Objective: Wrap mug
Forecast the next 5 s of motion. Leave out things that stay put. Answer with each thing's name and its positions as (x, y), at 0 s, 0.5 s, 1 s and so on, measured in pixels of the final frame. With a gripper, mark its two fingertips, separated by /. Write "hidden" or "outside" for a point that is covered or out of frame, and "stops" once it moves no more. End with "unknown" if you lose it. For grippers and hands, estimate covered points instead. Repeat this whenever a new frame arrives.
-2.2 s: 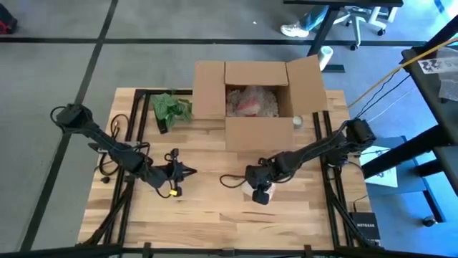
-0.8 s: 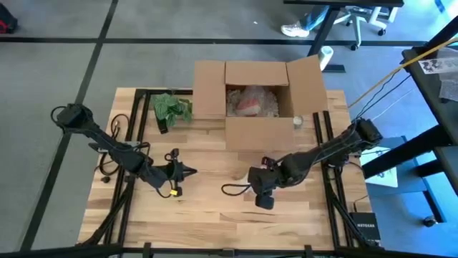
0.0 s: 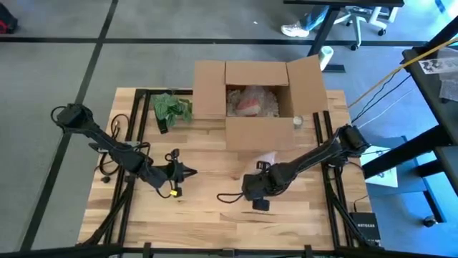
bubble-wrapped mug: (260, 170) (258, 166) (259, 162) (259, 162) (252, 169) (243, 167) (241, 139) (240, 115) (244, 105) (248, 95) (244, 100)
right gripper: (258, 182)/(259, 168) (257, 176)/(258, 162) (256, 170)/(258, 157) (255, 169)/(258, 157) (249, 177)/(251, 163) (245, 175)/(243, 160) (245, 150)/(244, 134) (246, 127)/(246, 111) (247, 116)/(249, 100) (248, 105)/(252, 90) (244, 106)/(249, 93)

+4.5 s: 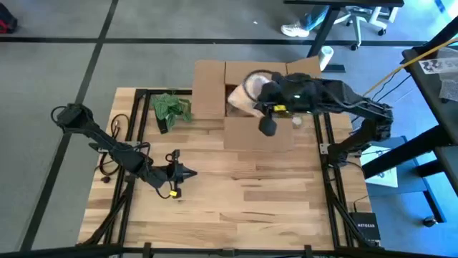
bubble-wrapped mug: (248, 95) (244, 100) (240, 104) (239, 105) (237, 108) (237, 109) (237, 110) (237, 110) (234, 112) (227, 116) (221, 121)
open cardboard box: (257, 103) (257, 103) (256, 103) (255, 103) (254, 104) (254, 105) (254, 105) (254, 105) (251, 106) (243, 111) (236, 115)
right gripper: (248, 105)/(252, 90) (244, 106)/(249, 93) (240, 108)/(246, 96) (239, 108)/(244, 96) (235, 106)/(245, 91) (238, 107)/(248, 93) (241, 108)/(249, 95) (241, 109)/(249, 96) (239, 113)/(245, 100) (233, 121)/(236, 107) (230, 132)/(231, 117)

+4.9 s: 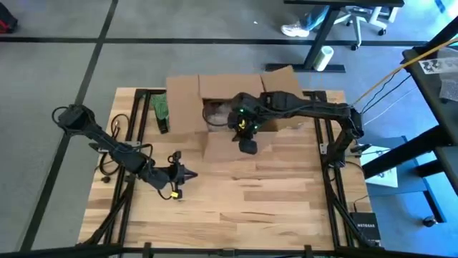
left gripper: (198, 176)/(198, 174) (198, 179)/(198, 177) (198, 182)/(198, 180) (197, 188)/(197, 186) (193, 197)/(193, 195) (182, 196)/(183, 194) (175, 189)/(175, 187) (175, 188)/(176, 186) (175, 185)/(176, 184) (170, 186)/(171, 184) (164, 187)/(165, 185)
right gripper: (228, 128)/(229, 113) (238, 150)/(238, 134) (247, 172)/(246, 155) (244, 198)/(242, 181) (232, 211)/(232, 196) (240, 198)/(240, 186) (251, 185)/(250, 179) (262, 177)/(261, 170) (275, 175)/(274, 168) (281, 174)/(279, 167) (286, 173)/(283, 166)

